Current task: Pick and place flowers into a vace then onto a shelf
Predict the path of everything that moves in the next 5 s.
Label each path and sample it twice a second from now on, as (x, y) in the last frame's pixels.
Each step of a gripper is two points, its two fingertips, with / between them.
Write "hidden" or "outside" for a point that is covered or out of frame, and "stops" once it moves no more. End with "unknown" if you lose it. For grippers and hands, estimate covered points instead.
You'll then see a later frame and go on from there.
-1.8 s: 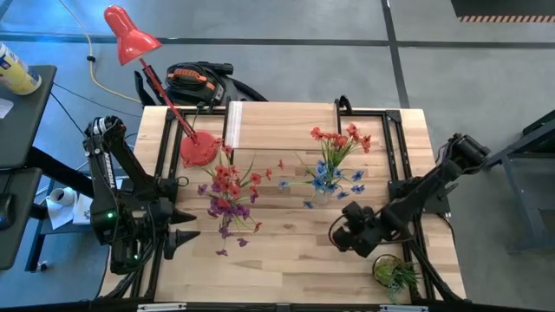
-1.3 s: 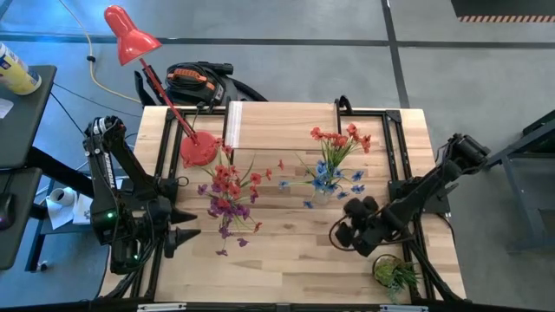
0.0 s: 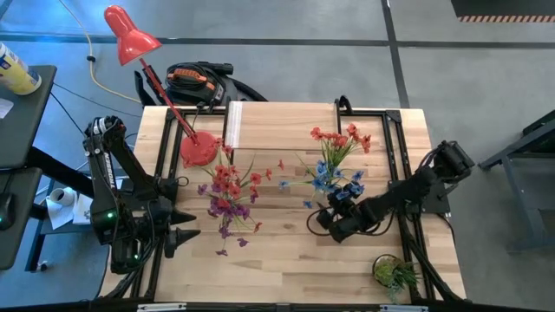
glass vase with blue and red flowers: (330, 166) (330, 162) (330, 158) (330, 157) (329, 139) (328, 117) (327, 95) (325, 92) stops
robot's right gripper: (318, 202)/(331, 188) (317, 189)/(332, 177) (311, 186)/(325, 175) (312, 179)/(326, 170) (311, 180)/(322, 173) (303, 173)/(315, 165) (308, 127)/(321, 120) (300, 119)/(312, 113) (301, 122)/(313, 116) (303, 126)/(319, 118) (303, 130)/(320, 121)

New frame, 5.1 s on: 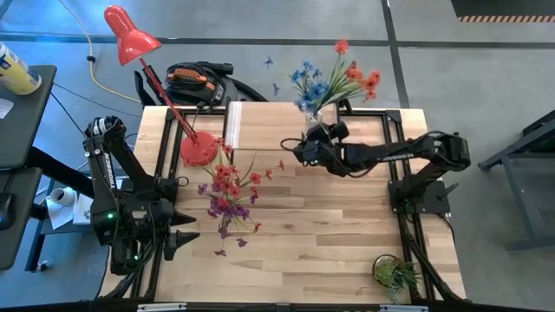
robot's left gripper: (196, 220)/(200, 235) (196, 220)/(200, 235) (197, 223)/(201, 239) (199, 220)/(202, 237) (205, 249)/(204, 270) (223, 255)/(228, 271) (227, 260)/(234, 273) (208, 245)/(211, 263) (207, 218)/(217, 231) (212, 213)/(219, 228) (209, 206)/(218, 219)
robot's right gripper: (302, 133)/(319, 123) (304, 144)/(321, 133) (305, 169)/(320, 156) (305, 213)/(318, 199) (303, 247)/(307, 227) (298, 239)/(304, 221) (301, 230)/(308, 212) (299, 226)/(308, 209) (297, 221)/(306, 205) (295, 217)/(306, 203) (294, 211)/(306, 199)

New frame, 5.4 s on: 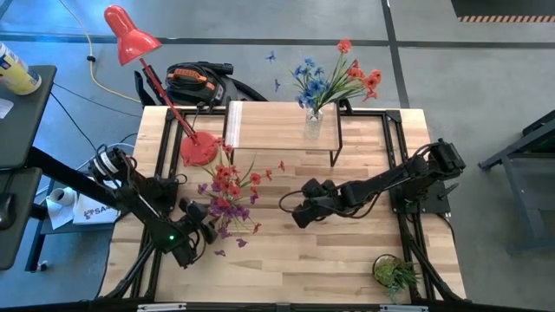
glass vase with purple and red flowers: (231, 196) (231, 196) (231, 196) (231, 196) (231, 196) (231, 196) (231, 196) (231, 194) (232, 189) (232, 184) (232, 183)
robot's left gripper: (211, 205)/(221, 216) (210, 212)/(220, 223) (214, 212)/(226, 230) (216, 211)/(226, 227) (215, 215)/(225, 230) (217, 210)/(228, 227) (217, 204)/(229, 223) (221, 197)/(235, 213) (223, 193)/(239, 207) stops

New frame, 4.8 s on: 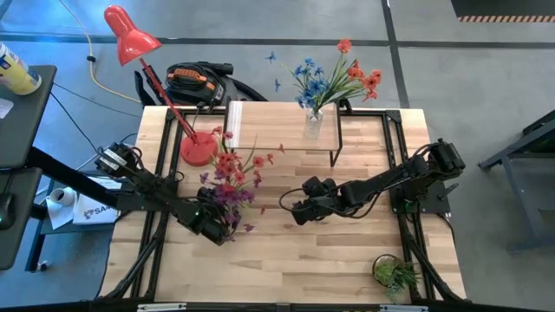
glass vase with purple and red flowers: (232, 184) (232, 183) (232, 181) (233, 183) (242, 185) (240, 185) (238, 182) (222, 152) (224, 105) (239, 85) (253, 79)
robot's left gripper: (224, 193)/(241, 205) (225, 189)/(241, 200) (227, 188)/(241, 198) (228, 188)/(241, 198) (232, 189)/(246, 200) (230, 190)/(244, 201) (232, 192)/(245, 202) (229, 167)/(242, 180) (231, 126)/(246, 140) (241, 109)/(256, 121) (247, 105)/(262, 115)
robot's right gripper: (293, 204)/(307, 193) (294, 204)/(307, 193) (296, 205)/(309, 194) (296, 205)/(310, 194) (296, 208)/(309, 196) (298, 213)/(311, 201) (300, 214)/(313, 202) (305, 219)/(318, 207) stops

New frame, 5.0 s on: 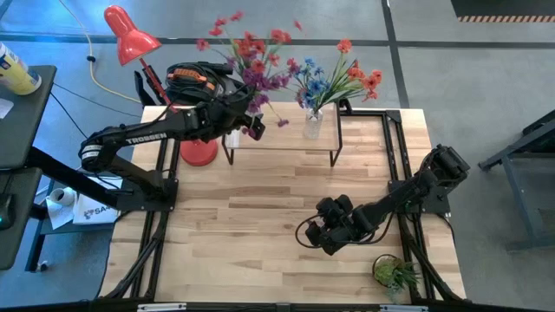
robot's left gripper: (247, 105)/(262, 115) (247, 108)/(261, 118) (245, 107)/(259, 117) (244, 112)/(259, 120) (246, 113)/(262, 123) (242, 115)/(258, 126) (240, 117)/(258, 129) (237, 125)/(255, 140) (226, 126)/(243, 141) (217, 147)/(233, 163) (228, 182)/(239, 200)

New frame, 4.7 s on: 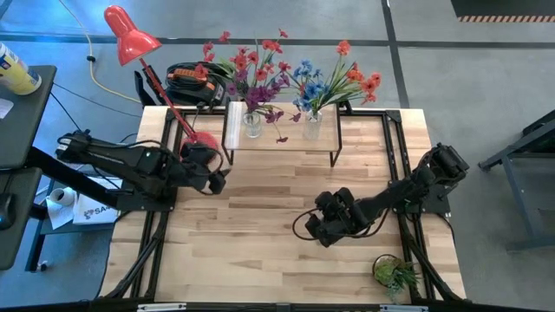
robot's left gripper: (215, 153)/(231, 168) (227, 197)/(236, 213) (241, 222)/(227, 248) (235, 195)/(220, 217) (209, 174)/(199, 196) (217, 183)/(209, 202) (219, 185)/(209, 205) (220, 186)/(210, 206) (220, 186)/(210, 206) (221, 184)/(213, 203) (220, 167)/(219, 184)
robot's right gripper: (309, 213)/(323, 200) (303, 225)/(313, 209) (289, 249)/(288, 229) (311, 235)/(302, 220) (335, 210)/(327, 194) (350, 200)/(340, 185) (361, 199)/(349, 181) (351, 204)/(342, 185) (347, 203)/(339, 187) (347, 203)/(341, 187) (349, 180)/(347, 165)

